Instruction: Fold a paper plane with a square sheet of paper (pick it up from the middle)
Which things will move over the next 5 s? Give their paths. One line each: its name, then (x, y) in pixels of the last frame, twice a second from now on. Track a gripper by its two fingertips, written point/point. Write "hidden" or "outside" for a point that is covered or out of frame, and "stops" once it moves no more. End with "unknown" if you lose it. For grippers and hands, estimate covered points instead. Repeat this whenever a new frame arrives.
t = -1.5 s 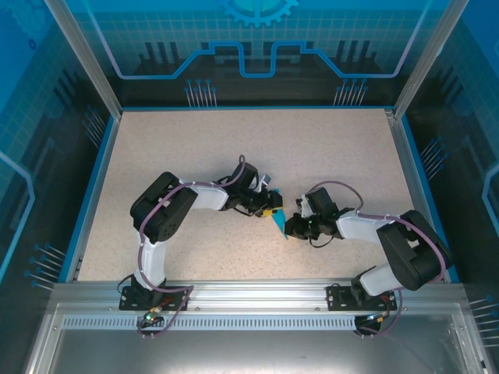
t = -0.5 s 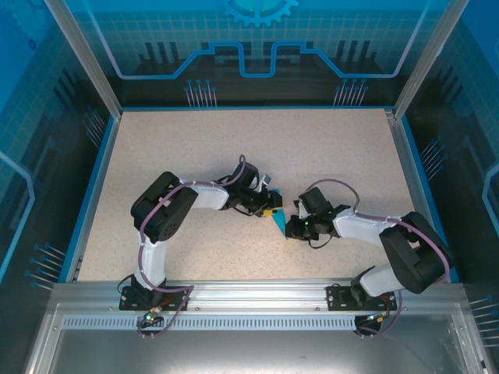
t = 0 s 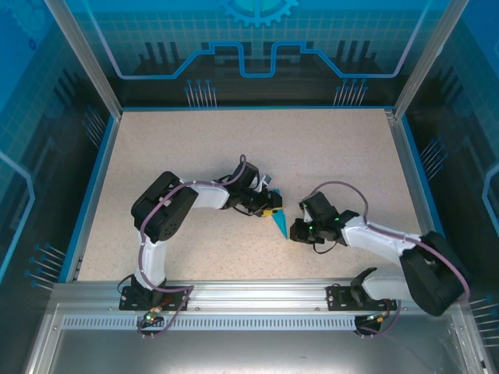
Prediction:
robot's left gripper: (275, 211)/(282, 208) (276, 211)/(283, 207) (276, 211)/(283, 208) (276, 211)/(283, 208) (276, 211)/(283, 208) (276, 211)/(283, 207) (276, 211)/(284, 207) (275, 203)/(284, 199) (273, 205)/(283, 201) (269, 201)/(278, 196) (262, 191)/(272, 186)
robot's right gripper: (292, 235)/(294, 235) (278, 227)/(279, 228) (281, 230)/(282, 231) (285, 236)/(286, 237) (288, 239)/(290, 239) (278, 222)/(279, 223) stops

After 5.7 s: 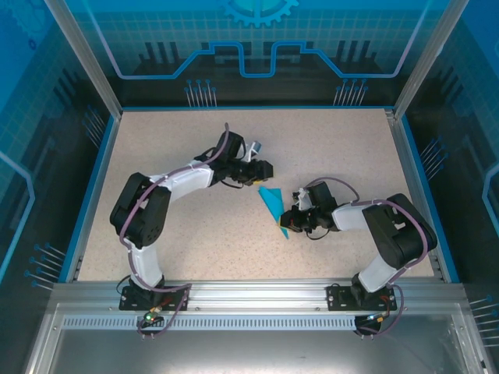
robot's left gripper: (267, 179)/(274, 176) (273, 203)/(281, 200) (273, 202)/(281, 199) (273, 203)/(280, 200) (273, 203)/(280, 200) (273, 203)/(280, 200) (273, 203)/(280, 200) (273, 202)/(280, 199) (271, 201)/(281, 196) (274, 204)/(284, 200) (266, 198)/(275, 194)
robot's right gripper: (279, 225)/(279, 225) (279, 225)/(280, 225) (275, 220)/(276, 221) (277, 226)/(278, 227) (282, 237)/(284, 237) (290, 240)/(293, 241) (275, 216)/(278, 217) (275, 223)/(277, 224) stops

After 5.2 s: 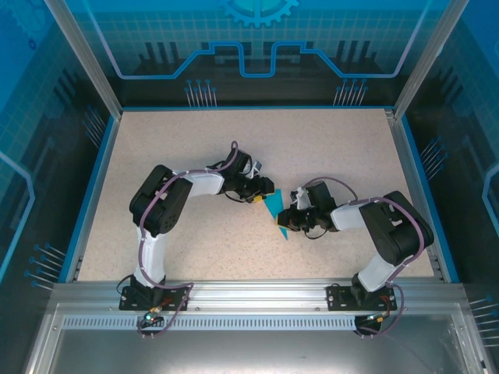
robot's left gripper: (264, 197)/(273, 193) (263, 196)/(272, 191) (256, 188)/(266, 183) (275, 192)/(283, 189) (275, 201)/(282, 198) stops
robot's right gripper: (276, 223)/(277, 224) (276, 223)/(277, 224) (276, 223)/(277, 224) (276, 223)/(277, 224) (277, 224)/(279, 225) (280, 227)/(282, 228) (281, 230)/(283, 231) (283, 233)/(285, 234) (277, 223)/(279, 225) (280, 229)/(282, 230) (280, 229)/(282, 230)

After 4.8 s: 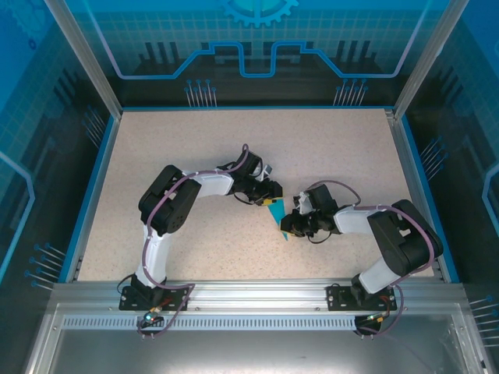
robot's left gripper: (274, 201)/(282, 198) (274, 202)/(282, 198) (269, 202)/(279, 197) (264, 193)/(278, 190) (263, 202)/(280, 200) (260, 204)/(275, 202) (257, 207)/(262, 207) (258, 207)/(261, 207) (258, 207)/(261, 207) (257, 207)/(260, 206) (242, 201)/(249, 200)
robot's right gripper: (280, 229)/(282, 230) (281, 230)/(283, 231) (296, 223)/(300, 225) (300, 224)/(305, 226) (299, 224)/(305, 227) (296, 225)/(302, 228) (286, 218)/(293, 221) (277, 217)/(285, 219) (273, 216)/(279, 217) (271, 219)/(276, 219) (273, 214)/(274, 214)

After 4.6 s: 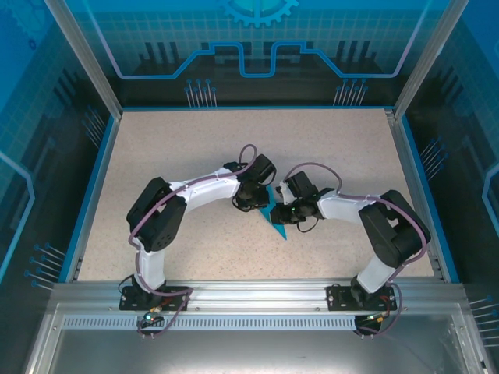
blue paper plane: (269, 208) (267, 200) (264, 193) stops
robot's left gripper: (256, 207)/(260, 206) (236, 198)/(244, 196) (215, 199)/(223, 195) (213, 200)/(222, 196) (212, 200)/(222, 196) (206, 197)/(218, 192) (186, 197)/(205, 189) (153, 193)/(181, 181) (142, 192)/(169, 182) (151, 178)/(179, 173) (157, 177)/(183, 174)
robot's right gripper: (272, 219)/(276, 219) (273, 210)/(274, 210) (266, 201)/(268, 201) (266, 205)/(269, 205) (265, 205)/(269, 205) (263, 202)/(272, 202) (281, 181)/(298, 181) (338, 177)/(363, 179) (330, 179)/(352, 178) (321, 179)/(347, 175) (322, 176)/(349, 172)

